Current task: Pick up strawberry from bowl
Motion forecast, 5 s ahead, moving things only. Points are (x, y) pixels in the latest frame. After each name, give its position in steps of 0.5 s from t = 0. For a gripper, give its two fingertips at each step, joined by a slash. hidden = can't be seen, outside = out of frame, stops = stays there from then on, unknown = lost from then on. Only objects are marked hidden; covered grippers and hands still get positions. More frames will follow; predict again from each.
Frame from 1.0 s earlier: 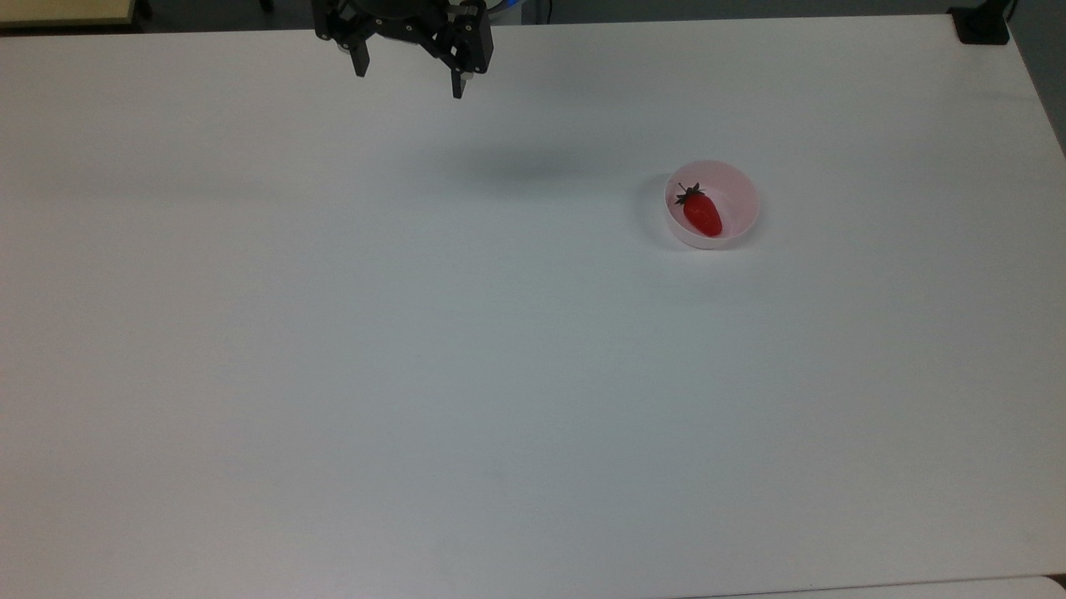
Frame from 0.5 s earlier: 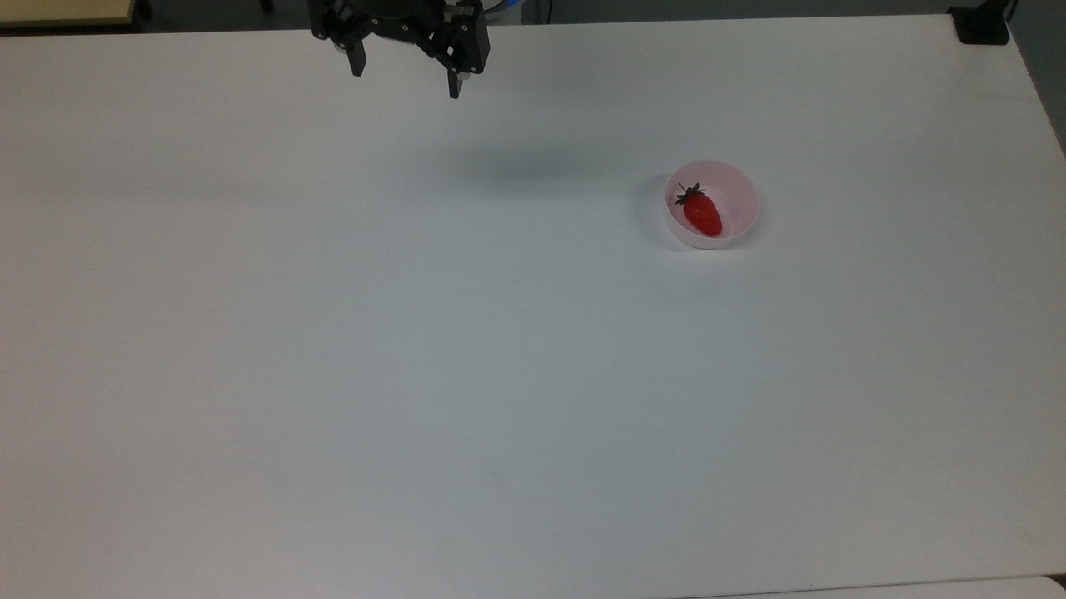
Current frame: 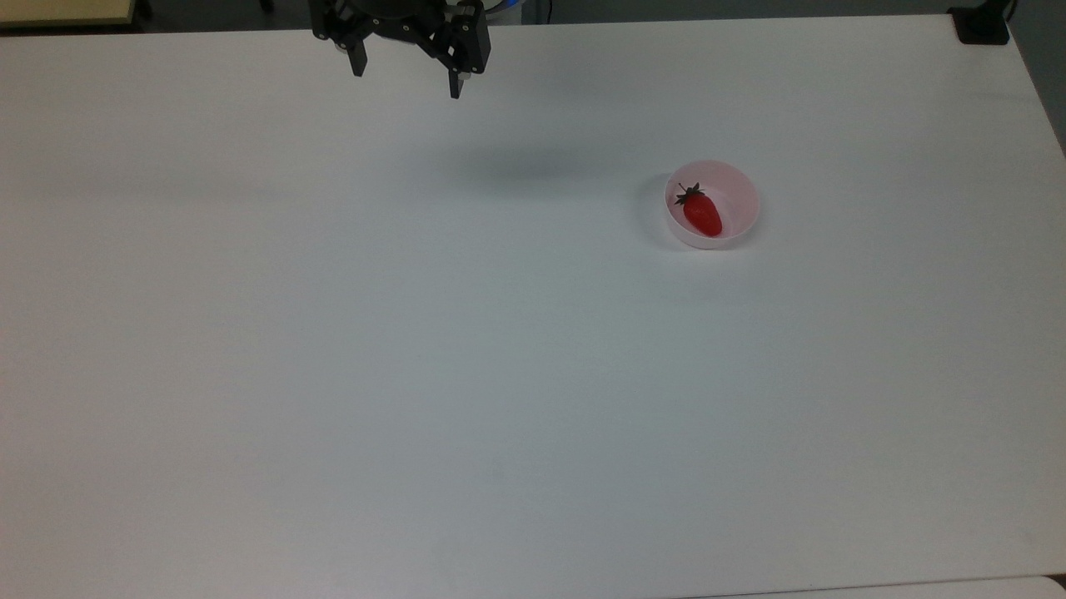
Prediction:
red strawberry: (700, 210) (700, 210) (700, 210) (700, 210) (700, 210) (700, 210) (700, 210) (700, 210) (707, 205) (683, 190) (569, 231)
gripper: (368, 68)/(454, 88) (430, 81)/(517, 93) (583, 127)/(663, 121) (671, 181)/(739, 165) (678, 203)/(727, 188) (688, 203)/(732, 185) (682, 206)/(718, 190) (682, 210)/(712, 196) (690, 209)/(715, 197) (682, 179)/(710, 169) (545, 214)/(577, 210)

